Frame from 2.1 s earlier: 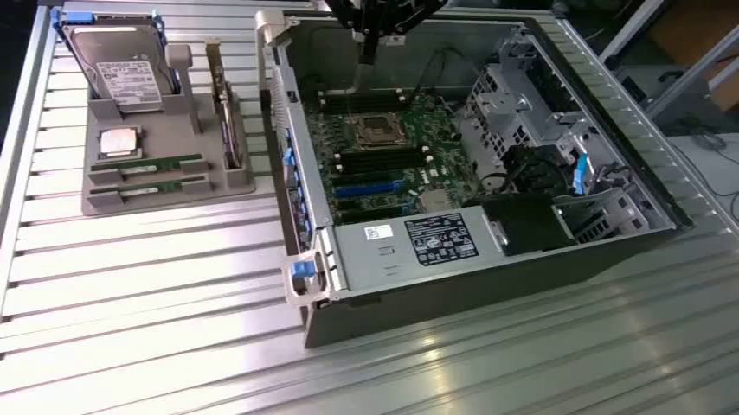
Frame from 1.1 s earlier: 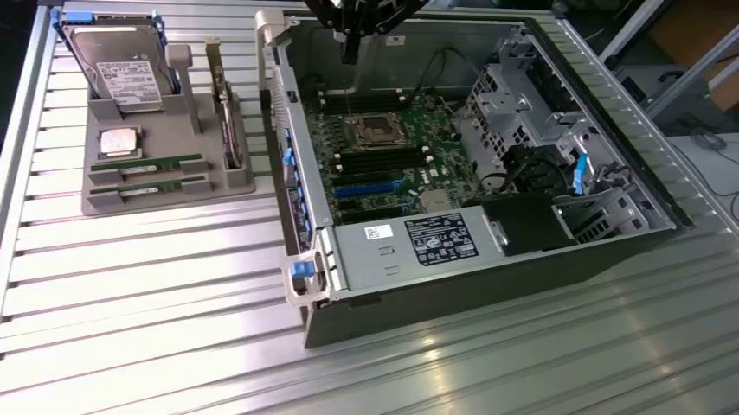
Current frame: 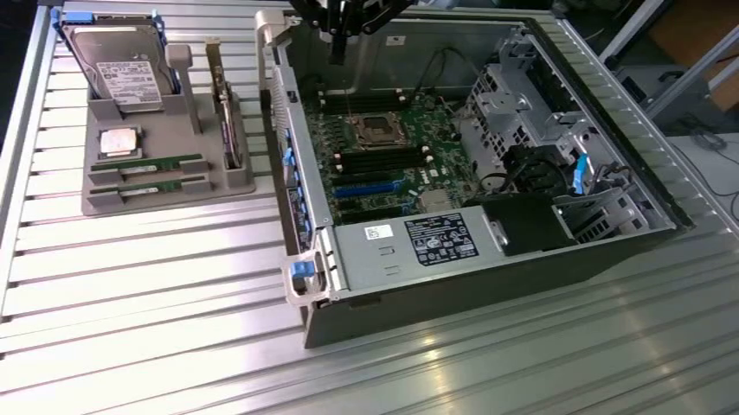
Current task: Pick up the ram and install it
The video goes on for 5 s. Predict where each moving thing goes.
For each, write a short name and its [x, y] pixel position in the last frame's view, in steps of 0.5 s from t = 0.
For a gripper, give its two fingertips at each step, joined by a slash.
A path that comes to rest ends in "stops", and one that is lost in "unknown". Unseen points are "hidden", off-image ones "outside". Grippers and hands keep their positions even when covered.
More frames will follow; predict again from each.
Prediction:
black robot gripper: [333, 63]/[341, 63] [325, 63]/[333, 63] [315, 63]/[323, 63] [305, 64]/[313, 64] [291, 65]/[299, 65] [271, 65]/[279, 65] [252, 65]/[261, 65] [234, 66]/[244, 66] [218, 66]/[226, 66] [200, 66]/[209, 66] [182, 67]/[191, 67]

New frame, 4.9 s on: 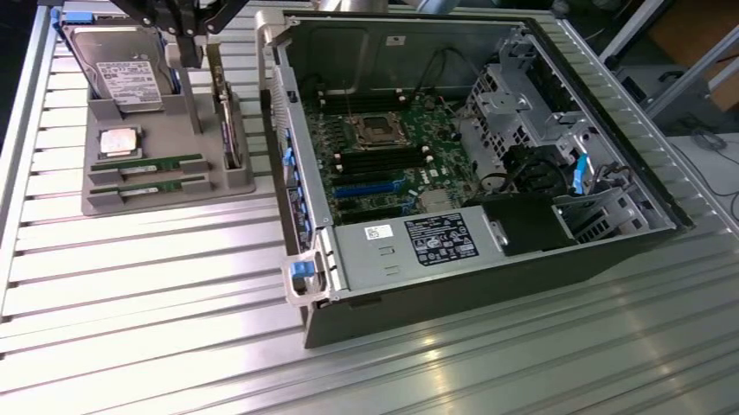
black robot gripper: [186, 67]/[194, 67] [169, 67]/[177, 67] [147, 67]/[155, 67] [128, 68]/[137, 68] [118, 68]/[127, 68] stops

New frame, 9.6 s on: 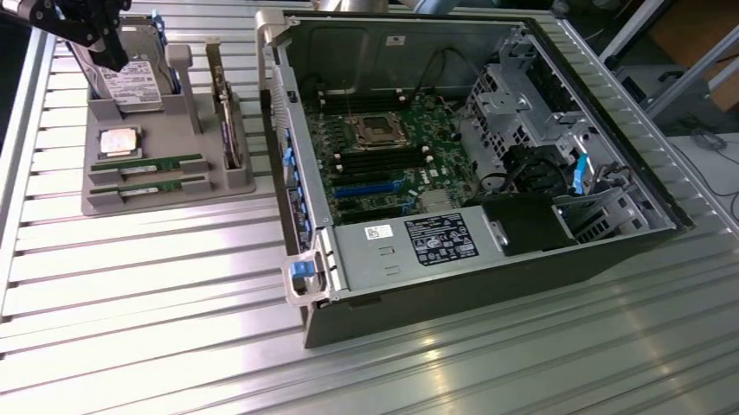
black robot gripper: [112, 70]/[115, 65] [111, 70]/[114, 65] [109, 70]/[113, 65] [109, 70]/[111, 65] [108, 70]/[110, 65] [107, 71]/[110, 67] [107, 76]/[109, 71] [111, 81]/[111, 76] [115, 86]/[115, 80] [119, 90]/[119, 84] [123, 93]/[123, 87]

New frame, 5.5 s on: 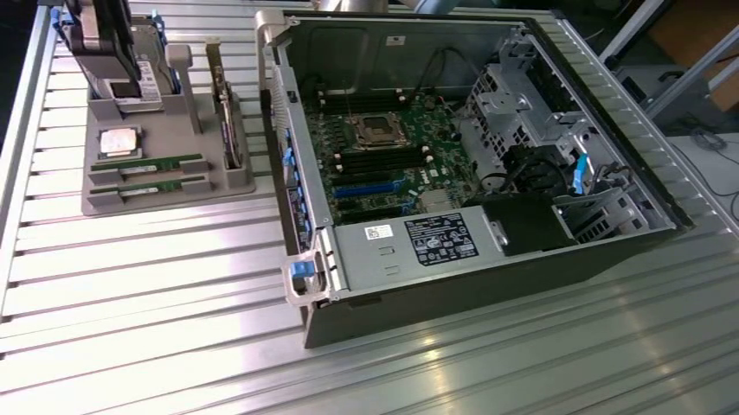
black robot gripper: [127, 97]/[127, 91] [130, 100]/[129, 94] [131, 103]/[131, 97] [133, 106]/[133, 100] [135, 109]/[134, 103] [137, 112]/[136, 106] [138, 116]/[138, 110] [140, 119]/[139, 114] [141, 123]/[141, 117] stops

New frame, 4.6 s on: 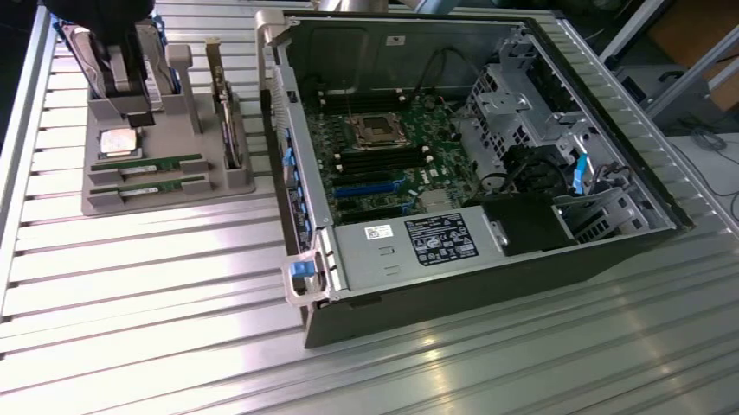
black robot gripper: [143, 126]/[142, 120] [144, 128]/[143, 123] [145, 130]/[144, 125] [146, 132]/[144, 126] [146, 133]/[145, 128] [147, 135]/[146, 130] [148, 136]/[147, 132] [149, 139]/[148, 134] [149, 141]/[149, 136] stops

